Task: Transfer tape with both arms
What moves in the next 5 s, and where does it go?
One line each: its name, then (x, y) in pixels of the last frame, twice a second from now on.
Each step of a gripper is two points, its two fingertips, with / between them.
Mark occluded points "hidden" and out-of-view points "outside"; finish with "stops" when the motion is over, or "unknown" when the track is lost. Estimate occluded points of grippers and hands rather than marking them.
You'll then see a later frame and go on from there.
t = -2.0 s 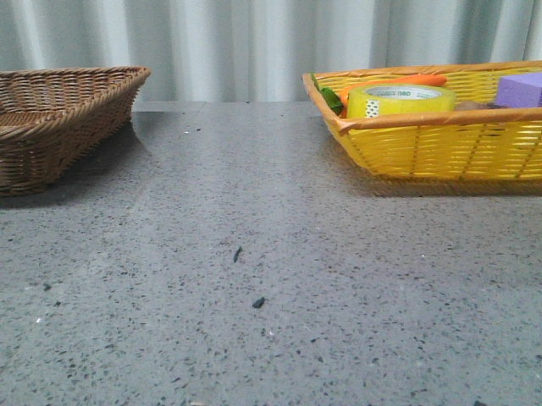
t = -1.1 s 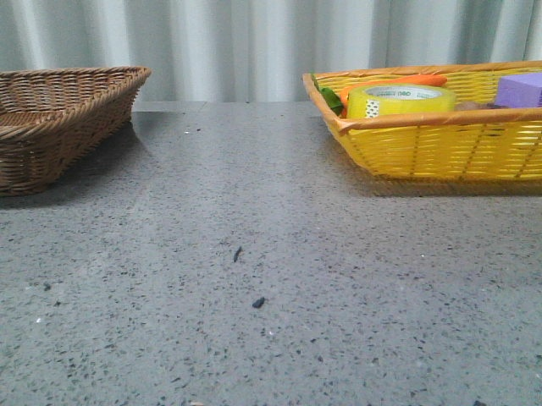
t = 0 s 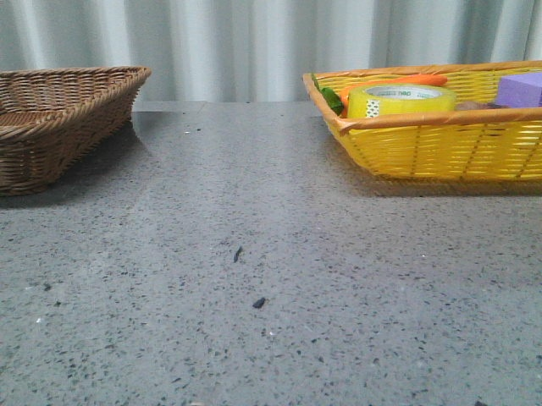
yellow tape roll: (401, 113) (401, 113) (401, 113) (401, 113) (401, 113) (408, 113) (417, 113) hidden (253, 15) (240, 131) (240, 133)
right gripper: outside outside outside outside outside (358, 77)/(399, 81) (359, 113)/(385, 108) outside outside (178, 107)/(226, 111) outside

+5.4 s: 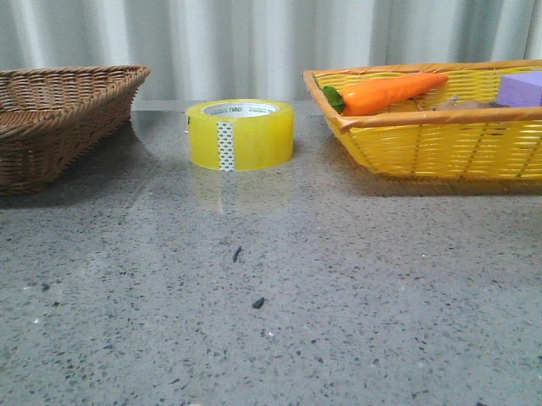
yellow tape roll: (240, 134) (240, 134) (240, 134) (243, 136) hidden (46, 9) (38, 37) (26, 84) (19, 112) stops
left gripper: outside outside (184, 92)/(235, 79) (195, 113)/(227, 106) outside outside outside outside outside outside outside

